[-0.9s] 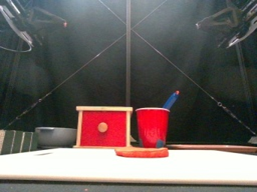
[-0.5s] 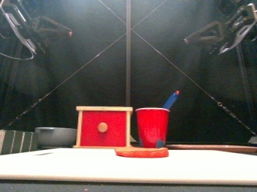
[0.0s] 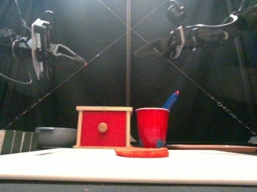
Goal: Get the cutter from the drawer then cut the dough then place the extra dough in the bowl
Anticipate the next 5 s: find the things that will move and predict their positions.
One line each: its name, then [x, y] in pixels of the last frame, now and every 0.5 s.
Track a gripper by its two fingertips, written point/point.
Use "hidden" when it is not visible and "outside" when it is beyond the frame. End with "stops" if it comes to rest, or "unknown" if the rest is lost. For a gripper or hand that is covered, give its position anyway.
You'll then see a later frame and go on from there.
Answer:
red drawer with wooden knob: [103, 129] [103, 129] [103, 129] [103, 129] [103, 129] [103, 129] [103, 128] [101, 128] [99, 127] stops
left gripper: [86, 63]/[85, 65] [94, 76]/[89, 89] [105, 100]/[97, 113] [112, 116]/[102, 128] [111, 120]/[103, 131] [111, 124]/[104, 134] [111, 127]/[104, 135] [110, 126]/[102, 134] [109, 126]/[100, 135] [108, 127]/[99, 136] [107, 127]/[98, 136]
right gripper: [135, 54]/[136, 56] [98, 91]/[100, 93] [100, 100]/[101, 102] [100, 106]/[101, 107] [100, 106]/[101, 107] [99, 106]/[101, 107] [99, 106]/[100, 107] [98, 106]/[99, 107] stops

